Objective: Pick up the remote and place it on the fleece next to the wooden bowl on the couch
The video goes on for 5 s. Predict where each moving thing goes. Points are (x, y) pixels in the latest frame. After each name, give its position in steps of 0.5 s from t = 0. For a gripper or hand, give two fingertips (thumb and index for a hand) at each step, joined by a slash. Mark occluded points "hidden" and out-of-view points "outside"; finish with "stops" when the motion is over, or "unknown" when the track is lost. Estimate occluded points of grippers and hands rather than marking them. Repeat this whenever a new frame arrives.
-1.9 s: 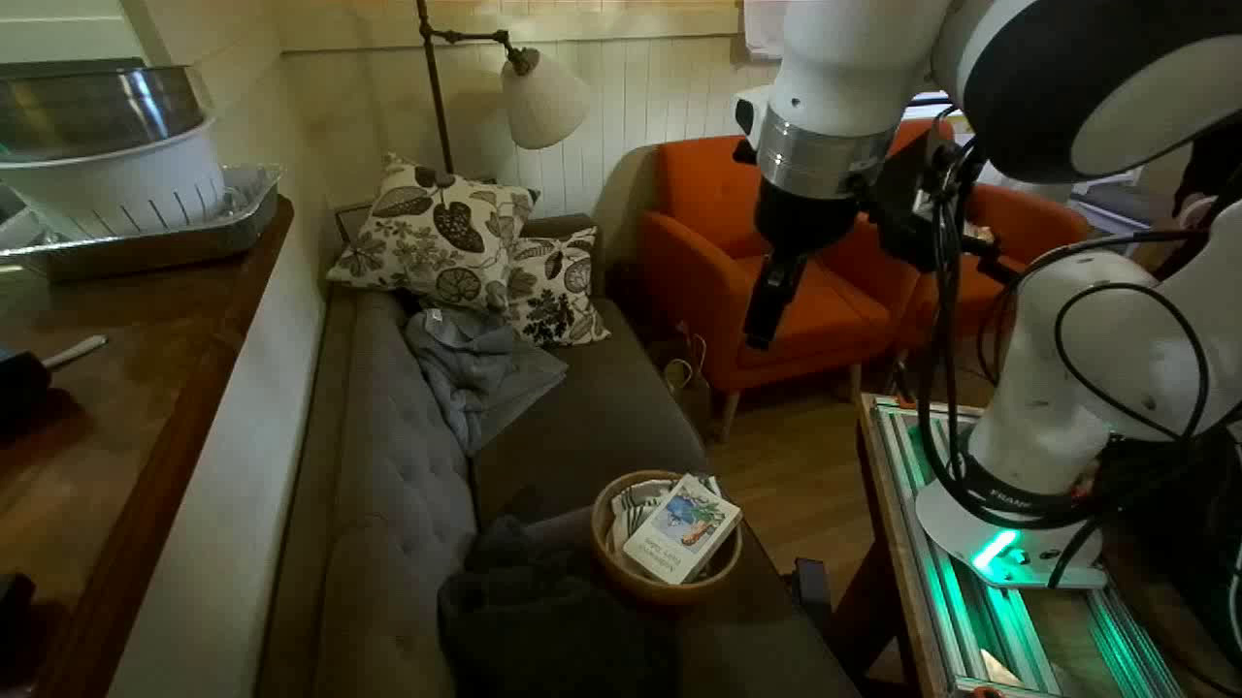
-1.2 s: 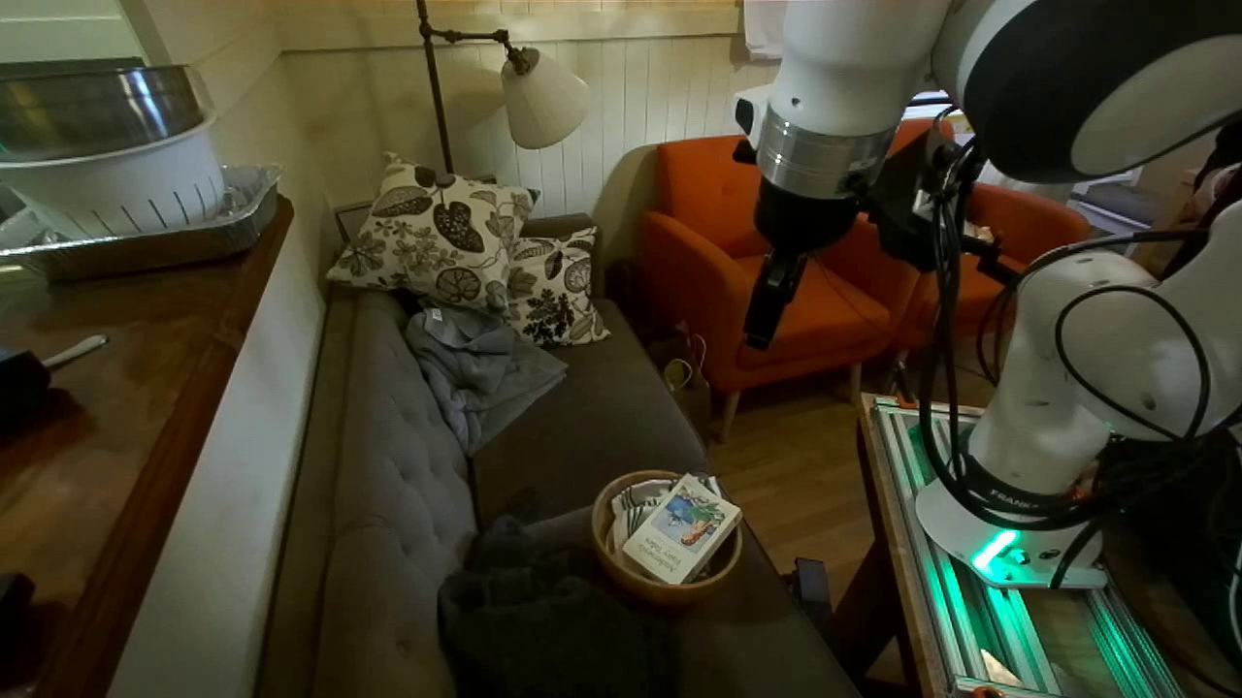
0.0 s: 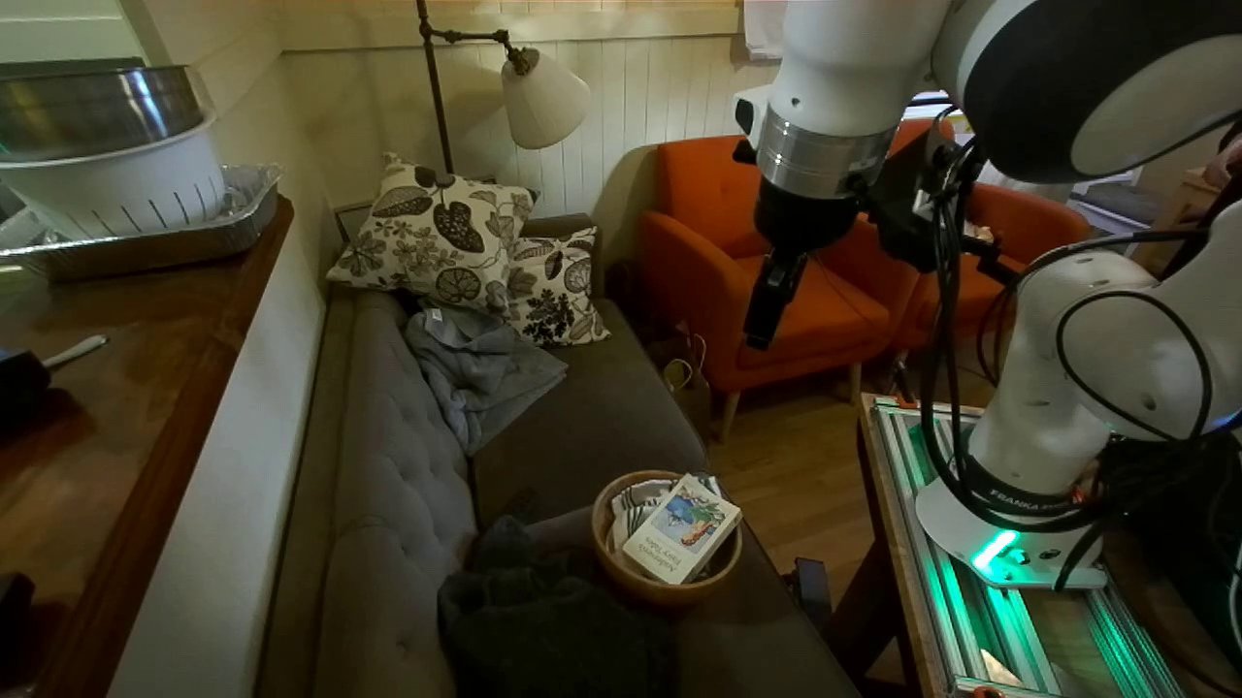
human hand: outside outside (1179, 175)/(1155, 192) outside (1135, 80)/(1110, 89) (1148, 112)/(1123, 124) outside outside outside outside outside
gripper: (779, 283)/(754, 340) (738, 269)/(722, 324) (670, 211)/(671, 253) (600, 157)/(597, 194) (520, 148)/(508, 189) (516, 147)/(504, 189) (416, 186)/(404, 242) (268, 226)/(236, 294) (175, 297)/(126, 385) (156, 294)/(95, 382) (91, 375)/(22, 480)

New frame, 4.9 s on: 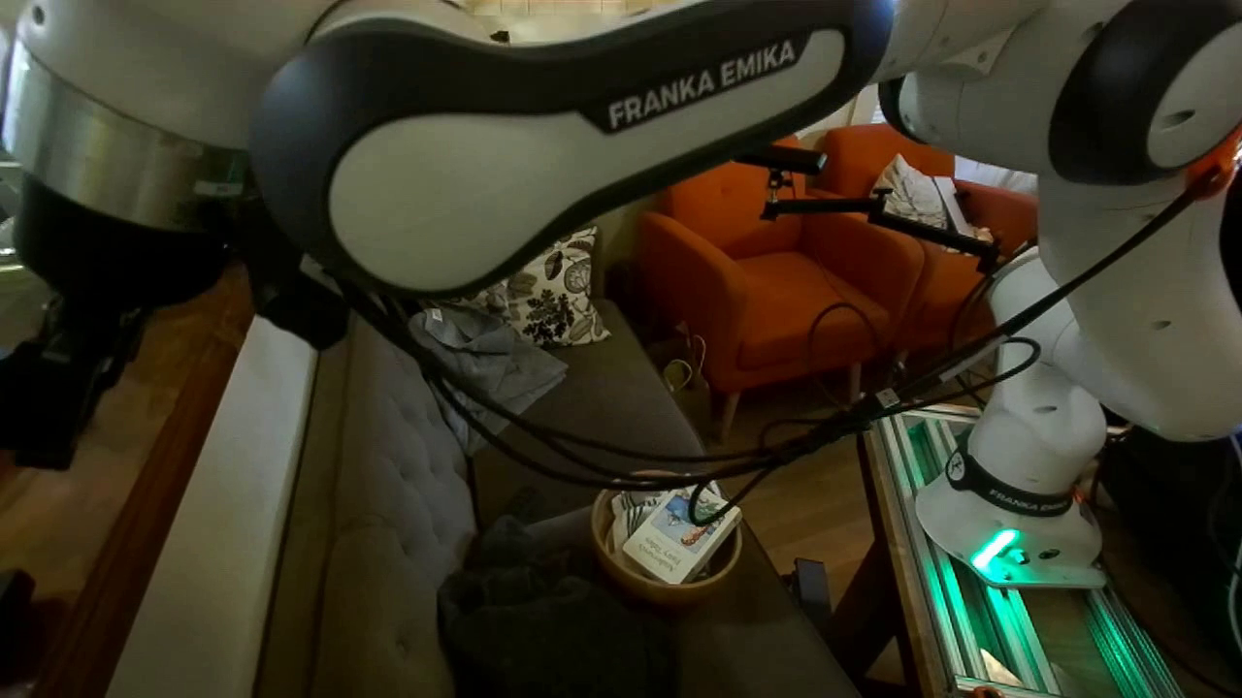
human hand: outside outside outside outside (1177, 173)/(1153, 192) (1175, 190)/(1149, 206) (1176, 202)/(1146, 218) (1182, 201)/(1152, 219) (1194, 180)/(1160, 196) (1201, 108)/(1167, 124) (1199, 69)/(1167, 84)
gripper: (114, 352)/(48, 452) (65, 397)/outside (63, 398)/outside (40, 433)/outside outside outside (0, 545)/outside outside outside outside outside

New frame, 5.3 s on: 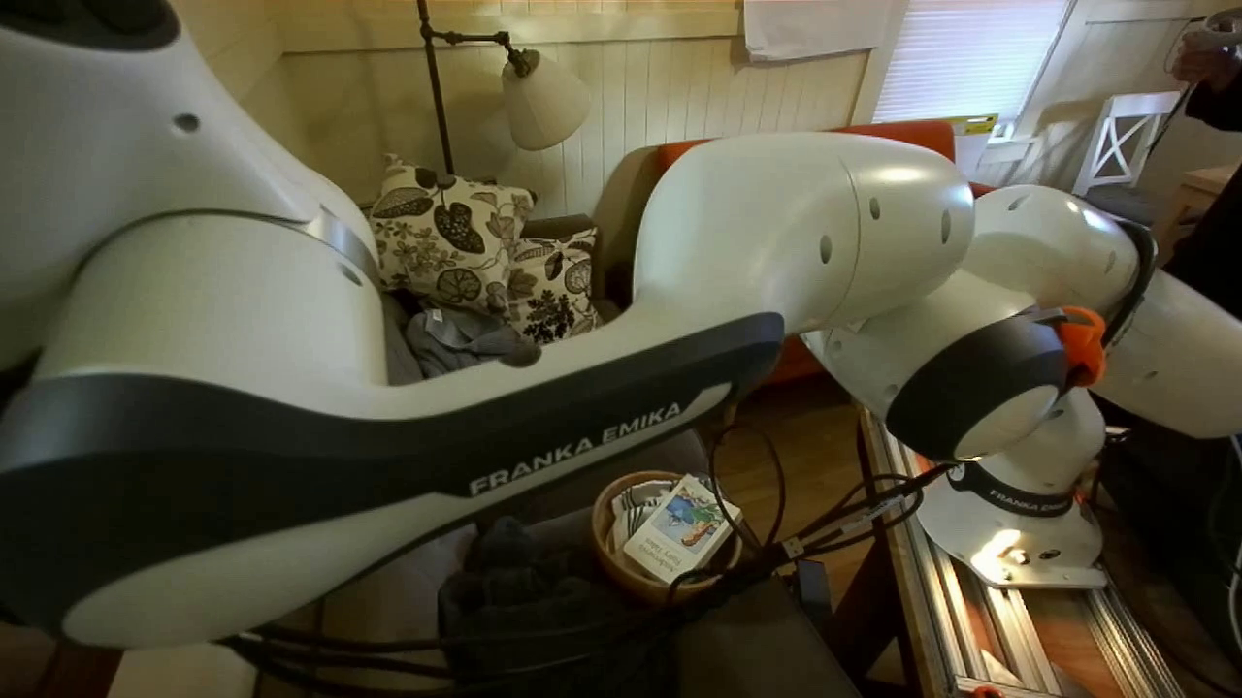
human hand: (1209, 48)/(1178, 62) (1180, 56)/(1149, 69) (1220, 100)/(1191, 114) (1217, 53)/(1186, 68) (1202, 28)/(1172, 43) (1195, 29)/(1167, 44) (1203, 21)/(1174, 37) outside outside outside outside
gripper: outside outside outside outside outside outside outside (90, 464)/(1, 533) (97, 464)/(9, 531) (108, 381)/(27, 438) (196, 343)/(115, 373)

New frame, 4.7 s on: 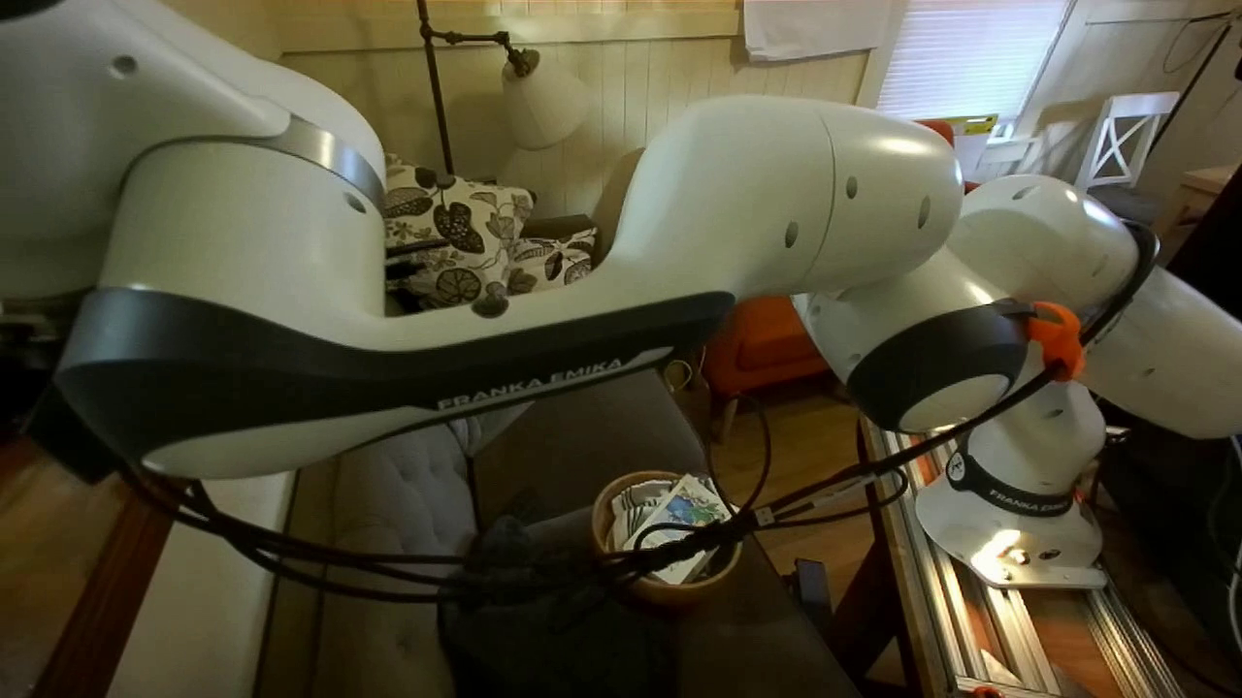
gripper: (130, 354)/(47, 401) (223, 343)/(145, 366) (294, 357)/(225, 362) (340, 402)/(280, 399) (316, 458)/(255, 467) (334, 462)/(281, 481) (311, 472)/(259, 492) (312, 478)/(261, 496) (330, 473)/(283, 489) (361, 460)/(318, 472) (389, 452)/(349, 460)

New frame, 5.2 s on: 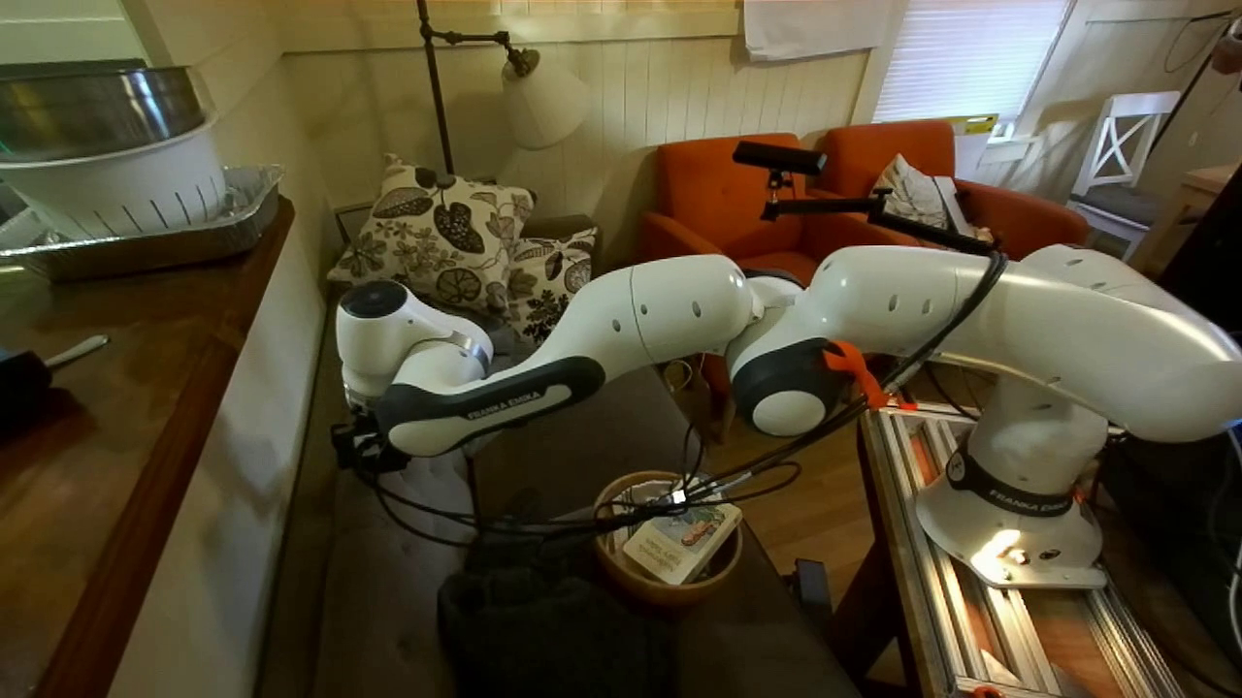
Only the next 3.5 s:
gripper: (407, 454)/(369, 461) (436, 465)/(402, 471) (480, 495)/(449, 506) (485, 551)/(453, 566) (483, 595)/(439, 624) (503, 576)/(450, 599) (504, 522)/(456, 535) (523, 460)/(478, 474)

